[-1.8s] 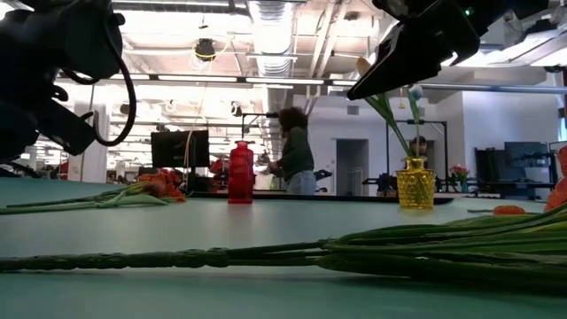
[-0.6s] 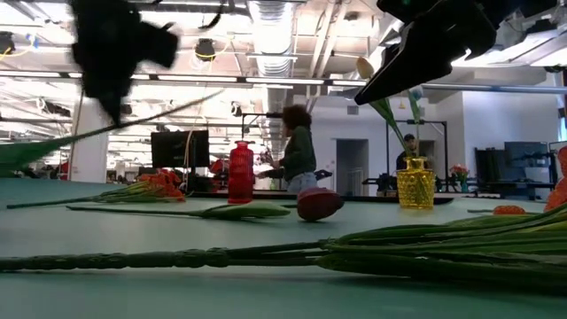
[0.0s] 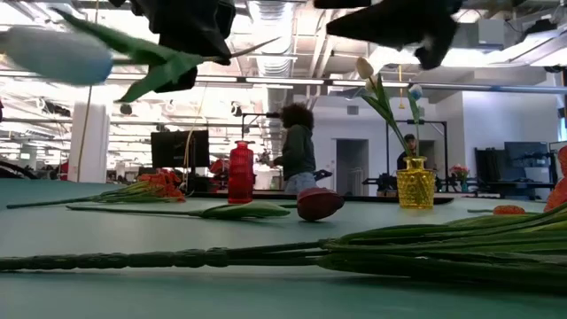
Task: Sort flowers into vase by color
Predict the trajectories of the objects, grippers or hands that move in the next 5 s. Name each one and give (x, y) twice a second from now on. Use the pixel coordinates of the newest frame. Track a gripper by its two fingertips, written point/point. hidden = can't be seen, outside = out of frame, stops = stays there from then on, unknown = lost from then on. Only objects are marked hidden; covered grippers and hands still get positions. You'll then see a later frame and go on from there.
blue tulip: (111, 57) (152, 48) (193, 40) (234, 31) hidden (395, 54) (401, 44) (394, 67) (393, 77) (386, 94) (386, 105)
robot's left gripper: (228, 57)/(228, 57) (233, 47)/(233, 47) (229, 44)/(229, 44) (238, 33)/(238, 25) (242, 68)/(243, 51) (247, 47)/(238, 33) (246, 30)/(236, 21) (239, 46)/(225, 35) (235, 49)/(220, 37) stops
robot's right gripper: (325, 33)/(314, 7) (259, 47)/(256, 11) (242, 59)/(238, 35) (240, 58)/(239, 56) (312, 58)/(311, 58) (388, 53)/(388, 53) (398, 91)/(399, 91) (392, 108)/(393, 108) (394, 119)/(394, 119) (391, 120)/(399, 120) (386, 118)/(397, 117)

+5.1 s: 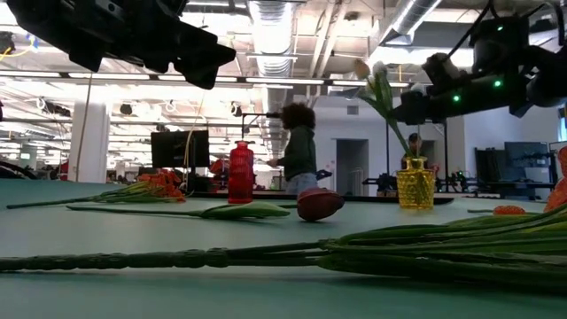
dark red tulip: (237, 208) (237, 208) (237, 208) (235, 208) (231, 208) (231, 208) (233, 206) (245, 137) (257, 67) (258, 57) (261, 72)
robot's left gripper: (234, 52)/(218, 41) (231, 61)/(215, 50) (238, 106)/(232, 100) (233, 202)/(221, 200) (213, 208)/(198, 207) (191, 218)/(177, 219) (196, 210)/(195, 210) (278, 38)/(278, 38) (260, 47)/(260, 47) (260, 53)/(260, 53) (264, 67)/(264, 67)
robot's right gripper: (387, 114)/(399, 112) (393, 86)/(404, 85) (386, 82)/(388, 85) (389, 111)/(387, 109) stops

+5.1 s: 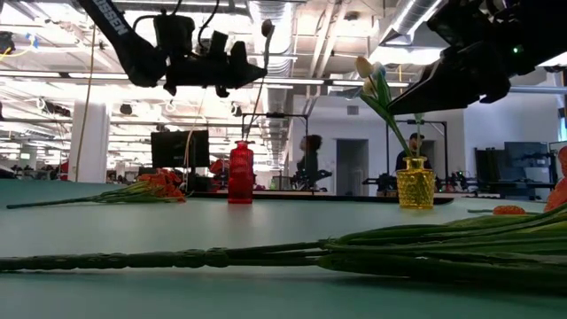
dark red tulip: (262, 75) (260, 90) (257, 105) (259, 108) stops
robot's left gripper: (265, 72)/(265, 72) (263, 83)/(263, 83) (257, 105)/(258, 105) (247, 128)/(249, 126) (224, 117)/(226, 113) (223, 111)/(218, 106) (213, 116)/(208, 112) (211, 117)/(206, 113) (211, 117)/(205, 114) (246, 75)/(240, 68) (273, 21)/(269, 11)
robot's right gripper: (388, 112)/(386, 110) (389, 112)/(386, 109) (386, 114)/(384, 111) (386, 114)/(384, 111) (419, 142)/(406, 134) (495, 152)/(463, 145) (527, 183)/(488, 181) (558, 214)/(516, 215) (556, 218)/(554, 218) (450, 65)/(449, 65) outside

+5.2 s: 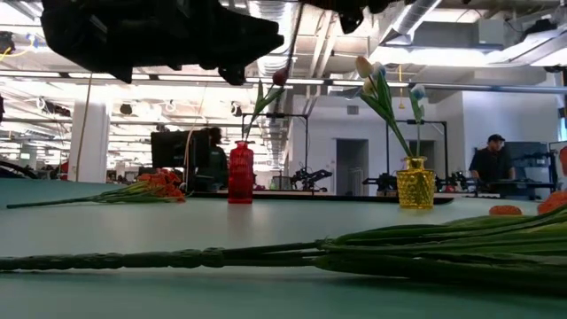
dark red tulip: (296, 35) (283, 37) (283, 39) (284, 41) (280, 34) (255, 34) (248, 51) (247, 62) (249, 75) (247, 88) (242, 97)
robot's left gripper: (283, 36)/(279, 27) (286, 45)/(283, 36) (286, 48)/(284, 40) (289, 44)/(289, 43) (287, 40)/(287, 40) (250, 41)/(250, 41) (249, 79)/(249, 79) (248, 89)/(248, 89) (248, 99)/(248, 99) (248, 113)/(249, 113) (231, 122)/(238, 121)
robot's right gripper: outside (283, 16)/(283, 17) (282, 22)/(282, 23) (282, 27)/(282, 28) (283, 23)/(283, 32) (318, 51)/(316, 62) (321, 57)/(319, 68) (324, 58)/(320, 69) stops

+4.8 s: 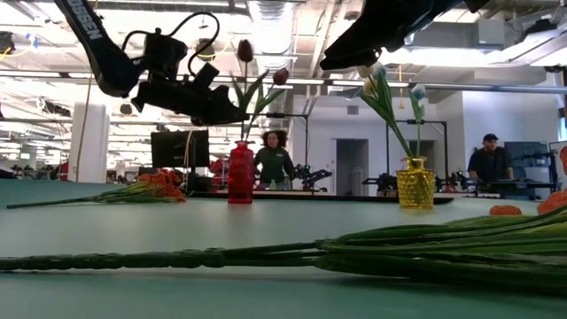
red-orange flower sprig: (128, 191) (128, 191) (128, 191) (128, 191) (129, 192) (137, 182) (173, 131) (209, 80) (233, 53) (239, 63) (241, 66)
robot's left gripper: (244, 119)/(249, 118) (202, 132)/(208, 132) (145, 153)/(152, 152) (127, 171)/(135, 171) (110, 200)/(117, 205) (121, 200)/(122, 200) (165, 139)/(165, 139) (206, 46)/(206, 46) (234, 65)/(234, 65) (238, 75)/(238, 75) (237, 71)/(238, 71)
robot's right gripper: (325, 55)/(321, 67) (325, 56)/(320, 66) (327, 58)/(321, 68) (336, 59)/(327, 69) (341, 54)/(331, 66) (343, 56)/(333, 68) (344, 57)/(333, 69) (342, 60)/(332, 71) stops

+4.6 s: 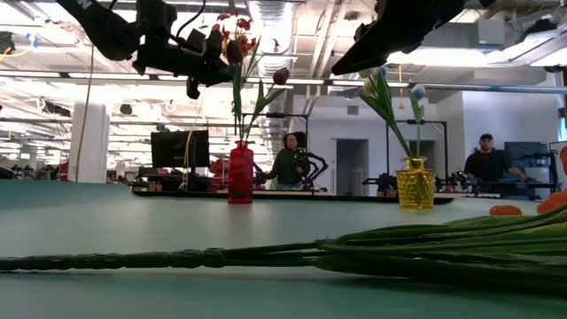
dark red tulip: (237, 97) (238, 97) (238, 97) (241, 96) (238, 97) (238, 97) (238, 96) (244, 98) (253, 101) (251, 101) (248, 100)
red-orange flower sprig: (240, 65) (242, 66) (243, 68) (244, 69) (239, 59) (239, 58) (246, 71) (254, 89) (260, 105) (259, 109) (256, 111)
robot's left gripper: (237, 76)/(238, 75) (238, 70)/(238, 70) (238, 73)/(238, 73) (245, 79)/(245, 78) (239, 76)/(239, 76) (241, 76)/(241, 76) (245, 87)/(245, 87) (252, 109)/(252, 109) (256, 123)/(256, 123) (254, 133)/(254, 132) (250, 139)/(252, 137)

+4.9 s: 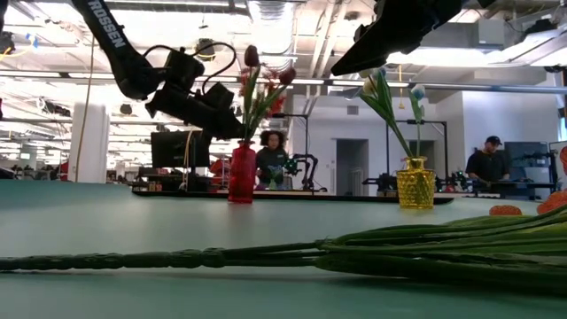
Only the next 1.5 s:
robot's left gripper: (251, 137)/(252, 136) (245, 143)/(249, 138) (245, 132)/(248, 127) (237, 135)/(240, 131)

